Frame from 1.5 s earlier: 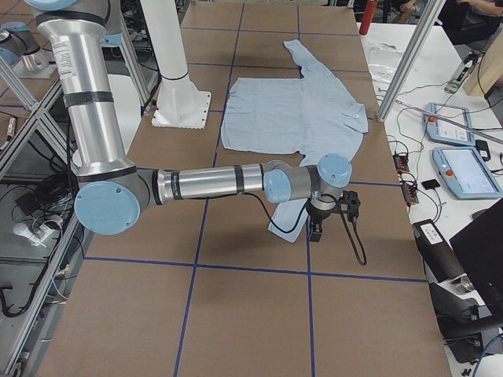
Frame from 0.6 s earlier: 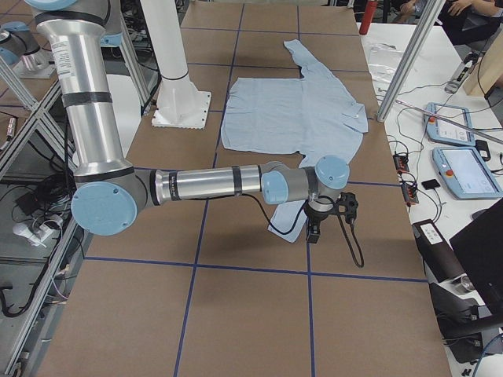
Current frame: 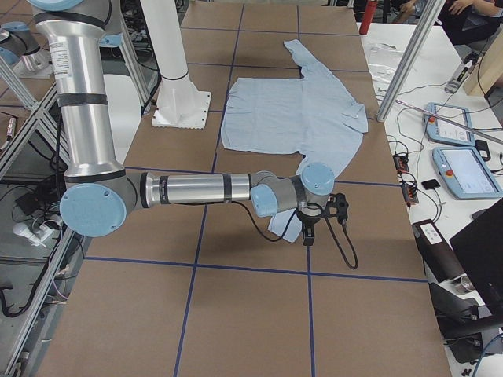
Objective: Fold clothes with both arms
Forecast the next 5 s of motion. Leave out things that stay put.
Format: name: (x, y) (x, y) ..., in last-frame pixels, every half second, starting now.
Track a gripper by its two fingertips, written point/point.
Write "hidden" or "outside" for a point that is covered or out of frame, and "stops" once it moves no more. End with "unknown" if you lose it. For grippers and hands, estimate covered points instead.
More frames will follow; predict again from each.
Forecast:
robot's right gripper: (304, 216)/(305, 241) (301, 218)/(300, 241) (300, 221)/(299, 244) (300, 221)/(298, 243) (304, 224)/(302, 246) (302, 227)/(299, 248) (297, 228)/(294, 248) (295, 231)/(292, 249) (294, 236)/(292, 246) (295, 232)/(295, 232) (303, 196)/(303, 196)

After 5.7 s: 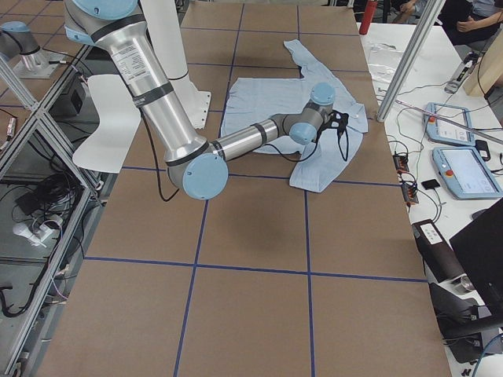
robot's left gripper: outside outside outside outside outside outside/(294, 4) (301, 12)/(301, 17) (306, 21)/(307, 27) (302, 32)/(302, 37) (296, 36)/(296, 41) (295, 38)/(295, 42)
robot's right gripper: (317, 140)/(317, 140) (327, 110)/(327, 110) (328, 83)/(328, 83) (324, 72)/(324, 72) (324, 69)/(324, 69) (326, 68)/(324, 72) (328, 61)/(320, 76) (326, 83)/(318, 98) (321, 108)/(313, 124) stops

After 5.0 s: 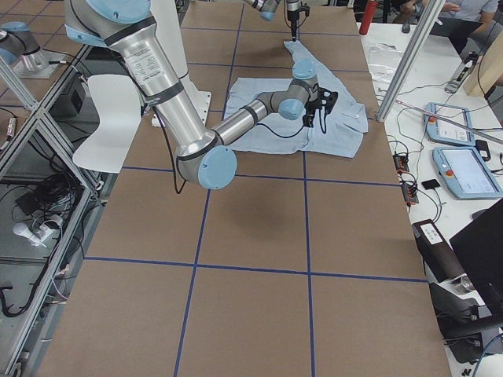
robot's left gripper: (295, 38)/(295, 42) (296, 39)/(295, 43) (295, 41)/(295, 42) (297, 42)/(297, 42) (307, 42)/(307, 42) (314, 58)/(314, 58) (319, 73)/(319, 73) (322, 90)/(322, 90) (320, 100)/(320, 100) (320, 105)/(320, 105) (315, 102)/(323, 103)
robot's right gripper: (320, 110)/(312, 126) (320, 109)/(312, 126) (320, 109)/(312, 125) (320, 108)/(311, 124) (317, 119)/(310, 136) (314, 138)/(309, 156) (314, 147)/(308, 165) (313, 152)/(308, 170) (312, 155)/(306, 174) (311, 157)/(305, 176) (307, 153)/(301, 171)

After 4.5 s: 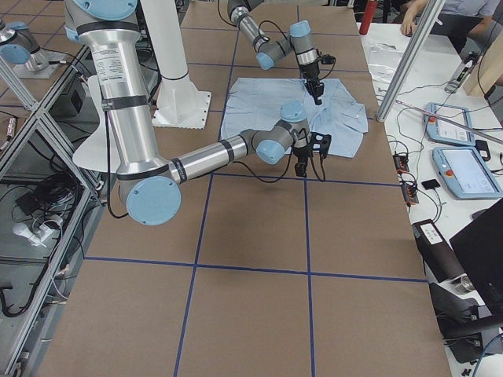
robot's left gripper: (319, 105)/(320, 105) (315, 101)/(322, 103) (298, 88)/(303, 88) (286, 69)/(290, 70) (284, 65)/(287, 65) (285, 64)/(289, 65) (285, 65)/(289, 65) (285, 65)/(289, 65) (285, 65)/(288, 65) (267, 71)/(270, 74) (245, 75)/(249, 80)
robot's right gripper: (311, 158)/(305, 176) (305, 152)/(299, 170) (280, 138)/(272, 155) (252, 140)/(241, 154) (236, 141)/(225, 154) (233, 141)/(223, 153) (232, 142)/(224, 151) (230, 147)/(229, 148) (230, 147)/(229, 147) (229, 144)/(229, 145) (228, 144)/(228, 144)

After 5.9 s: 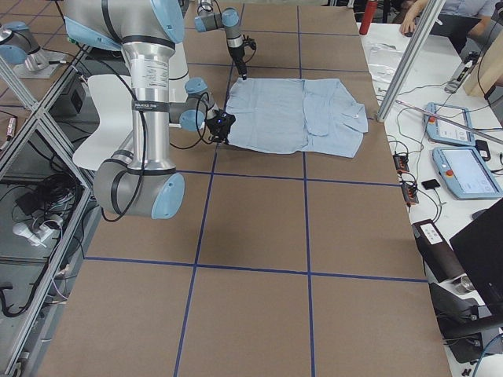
robot's left gripper: (242, 75)/(246, 80) (242, 76)/(246, 82) (242, 77)/(245, 82) (241, 78)/(243, 82) (241, 79)/(243, 82) (241, 79)/(241, 79) (235, 75)/(235, 75) (226, 70)/(226, 70) (228, 65)/(229, 65) (249, 57)/(249, 57) (263, 48)/(263, 48)
robot's right gripper: (228, 144)/(228, 144) (228, 144)/(228, 144) (228, 142)/(228, 142) (228, 142)/(228, 142) (228, 142)/(228, 142) (228, 142)/(228, 142) (226, 143)/(226, 143) (219, 140)/(219, 140) (224, 131)/(224, 131) (243, 119)/(243, 119) (262, 110)/(262, 110)

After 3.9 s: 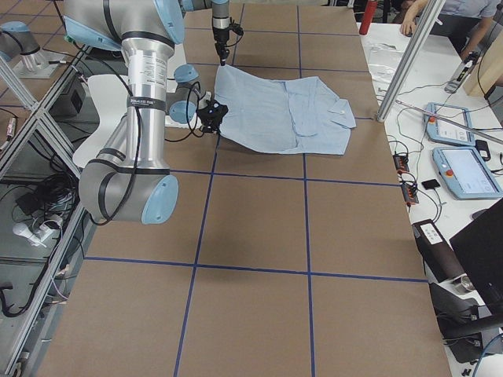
light blue shirt: (282, 113) (289, 112) (295, 111) (302, 112) (307, 113) (310, 115) stops
robot's left gripper: (224, 66)/(224, 66) (244, 60)/(244, 60) (260, 50)/(260, 50) (275, 48)/(275, 48) (297, 56)/(297, 56) (312, 62)/(312, 62) (320, 69)/(320, 69) (322, 72)/(322, 72) (322, 73)/(322, 73) (321, 73)/(322, 74) (321, 68)/(325, 72)
robot's right gripper: (220, 134)/(220, 134) (237, 122)/(237, 122) (257, 112)/(257, 112) (279, 111)/(279, 111) (303, 115)/(303, 115) (323, 128)/(323, 128) (333, 135)/(333, 135) (339, 141)/(339, 141) (340, 144)/(340, 144) (343, 141)/(339, 144) (335, 132)/(325, 140)

